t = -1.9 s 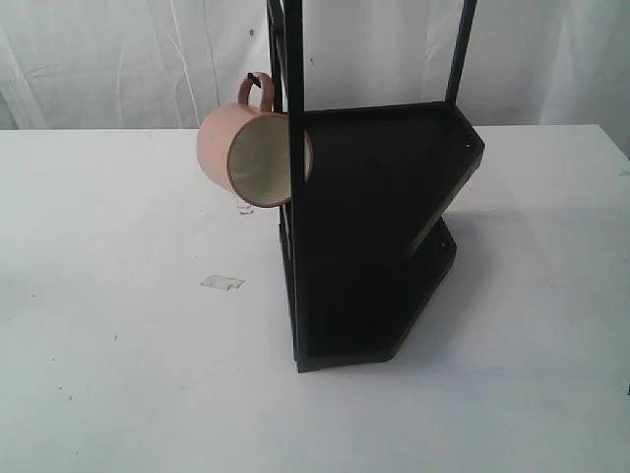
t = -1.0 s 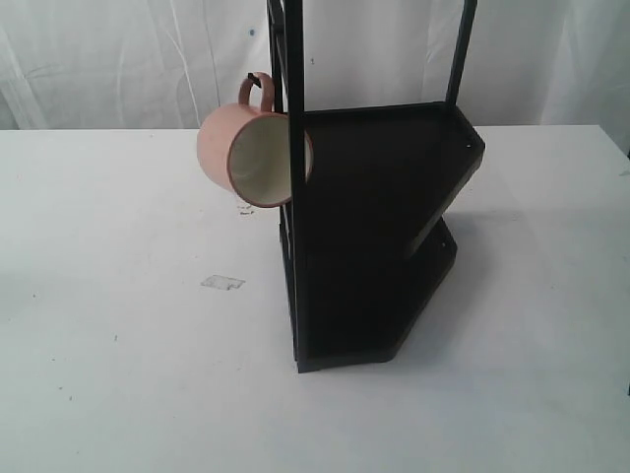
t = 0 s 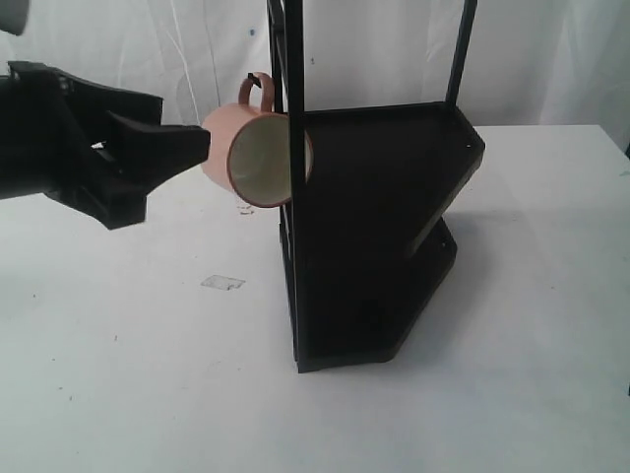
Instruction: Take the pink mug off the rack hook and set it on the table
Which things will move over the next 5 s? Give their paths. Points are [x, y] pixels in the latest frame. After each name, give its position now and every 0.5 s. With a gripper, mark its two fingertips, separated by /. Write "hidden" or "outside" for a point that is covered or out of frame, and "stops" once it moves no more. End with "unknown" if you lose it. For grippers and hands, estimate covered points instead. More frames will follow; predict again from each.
pink mug: [253, 152] [253, 152] [253, 152] [253, 152] [253, 152] [252, 151] [247, 148] [246, 139] [246, 136] [230, 129] [207, 154]
robot's left gripper: [160, 112]/[211, 139] [189, 137]/[247, 166] [200, 169]/[261, 203] [211, 138]/[275, 165] [210, 146]/[273, 172] [195, 122]/[260, 147] [188, 123]/[255, 141] [198, 118]/[252, 133] [222, 118]/[239, 124] [200, 107]/[218, 113] [143, 135]/[161, 141]

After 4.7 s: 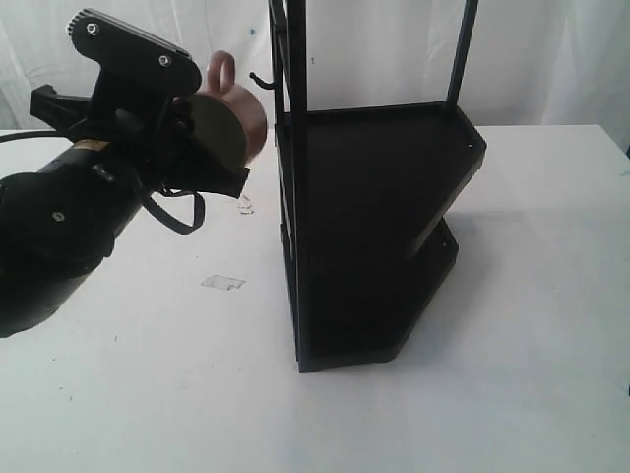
pink mug: [219, 124] [199, 174] [179, 224] [157, 245] [139, 232] [154, 264] [160, 257] [177, 295] [196, 330] [200, 300] [204, 277]
robot's left gripper: [182, 106]/[200, 112] [129, 173]/[146, 181] [131, 216]/[145, 228] [114, 186]/[128, 198] [112, 187]/[125, 200] [139, 253]/[151, 265] [149, 188]/[163, 199] [164, 235]/[175, 249] [96, 331]/[107, 343] [143, 259]/[156, 266] [183, 256]/[195, 261]

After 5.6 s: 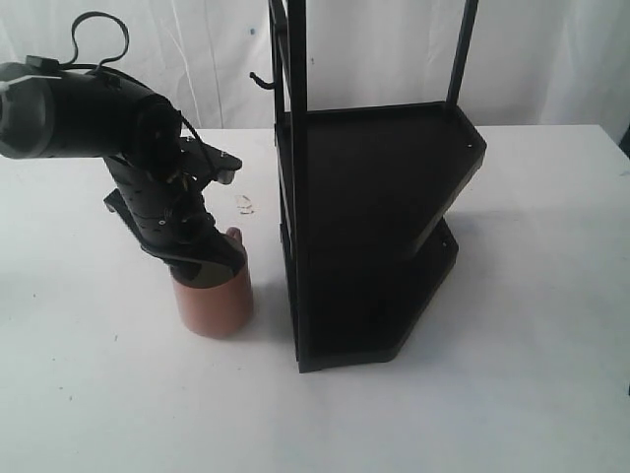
robot's left gripper: [188, 273]/[200, 278] [188, 272]/[200, 277] [177, 258]/[214, 274] [167, 225]/[208, 240] [150, 179]/[195, 194] [119, 181]/[123, 182] [13, 279]/[18, 281] outside outside outside outside

